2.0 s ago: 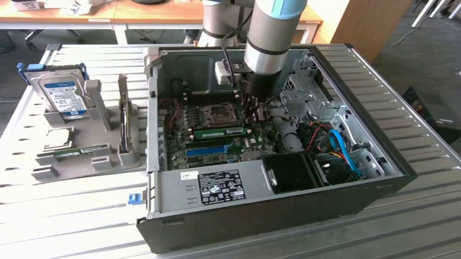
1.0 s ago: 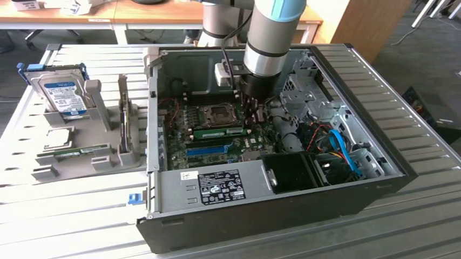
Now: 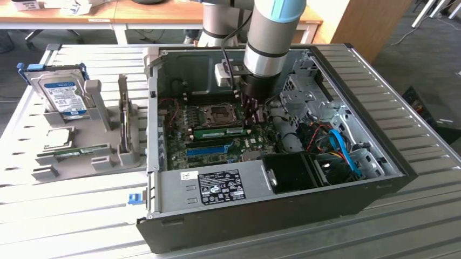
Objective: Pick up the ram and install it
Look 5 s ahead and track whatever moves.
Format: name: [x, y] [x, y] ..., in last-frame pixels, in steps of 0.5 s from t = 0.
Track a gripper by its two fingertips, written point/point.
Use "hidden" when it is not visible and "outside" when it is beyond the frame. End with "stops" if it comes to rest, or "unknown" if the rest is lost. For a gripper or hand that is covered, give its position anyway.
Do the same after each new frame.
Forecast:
black robot gripper: [246, 129]/[246, 127] [246, 129]/[246, 127] [246, 129]/[246, 127] [246, 129]/[246, 127] [247, 127]/[247, 124] [248, 123]/[248, 121] [249, 120]/[249, 118] [249, 119]/[249, 117] [250, 117]/[250, 115] [245, 117]/[245, 115] [237, 118]/[237, 116]

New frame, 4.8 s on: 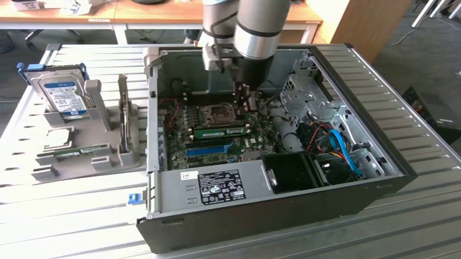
black robot gripper: [241, 118]/[241, 116] [232, 119]/[232, 117] [224, 120]/[224, 118] [217, 121]/[217, 119] [215, 121]/[215, 119] [213, 121]/[213, 119] [212, 122]/[212, 120] [212, 124]/[212, 121] [212, 125]/[212, 123] stops

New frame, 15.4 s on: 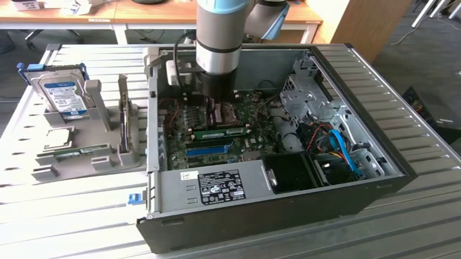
black robot gripper: [212, 129]/[212, 127] [212, 125]/[212, 123] [212, 120]/[212, 118] [213, 113]/[213, 111] [214, 107]/[214, 105] [214, 101]/[214, 99] [215, 96]/[215, 94] [215, 91]/[215, 89] [217, 87]/[217, 85] [220, 87]/[220, 84] [224, 86]/[224, 84]

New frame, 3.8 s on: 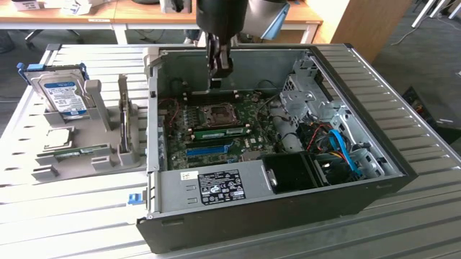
black robot gripper: [215, 88]/[215, 86] [219, 87]/[219, 85] [223, 86]/[223, 84] [226, 85]/[226, 83] [230, 85]/[230, 82] [234, 84]/[234, 82] [238, 84]/[238, 81] stops

